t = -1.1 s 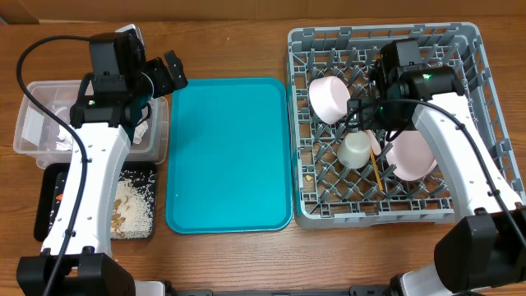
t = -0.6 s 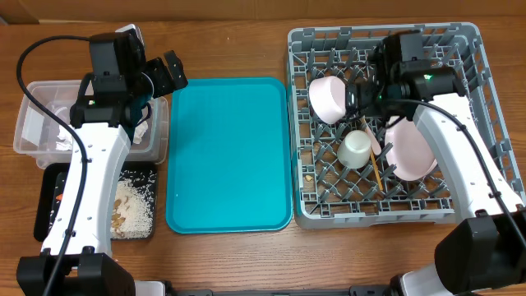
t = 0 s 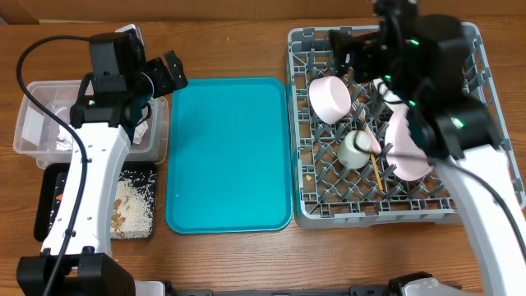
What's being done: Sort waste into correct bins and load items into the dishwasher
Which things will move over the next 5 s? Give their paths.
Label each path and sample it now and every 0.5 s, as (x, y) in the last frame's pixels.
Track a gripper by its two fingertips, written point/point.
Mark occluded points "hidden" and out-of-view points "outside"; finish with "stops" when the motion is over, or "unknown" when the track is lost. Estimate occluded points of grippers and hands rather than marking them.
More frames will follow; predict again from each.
robot's left gripper: (141, 78)/(180, 64) (141, 78)/(180, 64) (141, 78)/(180, 64) (141, 78)/(180, 64) (141, 78)/(180, 64) (141, 78)/(180, 64) (141, 78)/(180, 64) (141, 78)/(180, 64) (141, 79)/(180, 64) (111, 87)/(158, 72) (127, 166)/(169, 153)
robot's right gripper: (334, 35)/(382, 24) (384, 93)/(445, 72) (389, 161)/(443, 147) (372, 167)/(418, 154) (364, 171)/(406, 164) (380, 166)/(423, 165) stops

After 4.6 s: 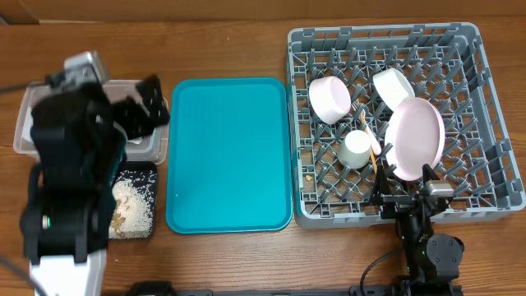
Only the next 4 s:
robot's left gripper: (107, 99)/(155, 84) (131, 172)/(172, 159) (136, 174)/(174, 165) (136, 177)/(177, 172) stops

